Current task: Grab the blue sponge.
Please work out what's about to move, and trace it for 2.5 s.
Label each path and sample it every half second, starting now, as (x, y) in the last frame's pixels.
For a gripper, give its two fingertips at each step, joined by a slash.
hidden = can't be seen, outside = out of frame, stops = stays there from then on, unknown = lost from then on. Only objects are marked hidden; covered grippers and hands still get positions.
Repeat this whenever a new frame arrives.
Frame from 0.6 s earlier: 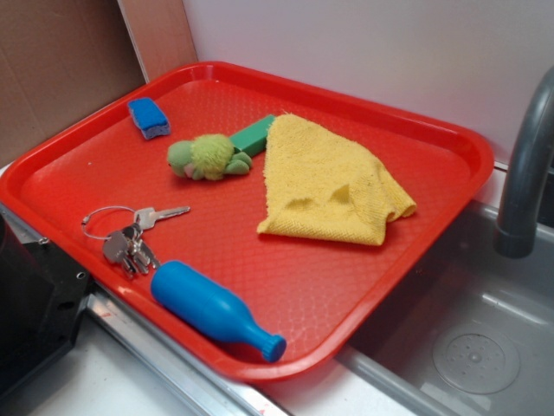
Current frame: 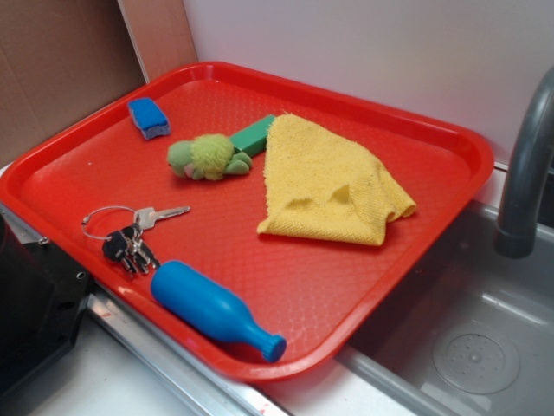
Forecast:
blue sponge: (149, 119) (149, 119) (150, 118) (153, 116) (162, 109) (118, 58)
robot's right gripper: outside/(73, 7) (86, 85)/(146, 78) (90, 108)/(148, 94) (133, 120)/(188, 109) (140, 121)/(186, 114) (123, 68)/(163, 67)

